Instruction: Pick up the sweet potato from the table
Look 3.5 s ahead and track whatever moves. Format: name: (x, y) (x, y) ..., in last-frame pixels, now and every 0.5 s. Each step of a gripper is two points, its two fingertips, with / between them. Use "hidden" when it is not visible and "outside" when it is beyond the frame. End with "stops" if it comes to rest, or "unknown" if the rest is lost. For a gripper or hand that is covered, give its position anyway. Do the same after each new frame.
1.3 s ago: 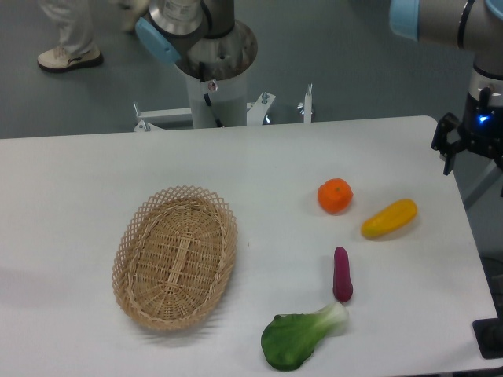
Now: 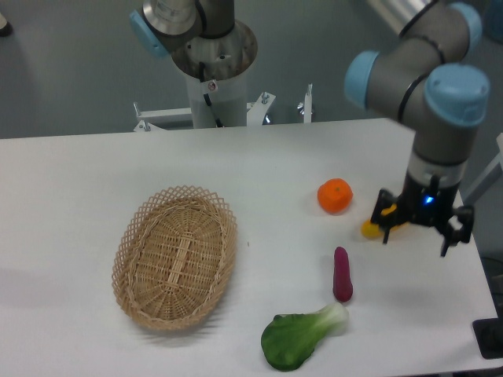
purple sweet potato: (343, 275) (343, 275) (343, 275) (343, 275) (343, 275) (347, 275) (364, 274) (382, 273)
gripper: (440, 251)/(387, 240) (395, 277)/(349, 266) (374, 270)/(332, 259) (364, 271)/(323, 260) (360, 275)/(331, 268) (356, 275)/(336, 270) (358, 277)/(344, 273) (385, 282)/(371, 278)

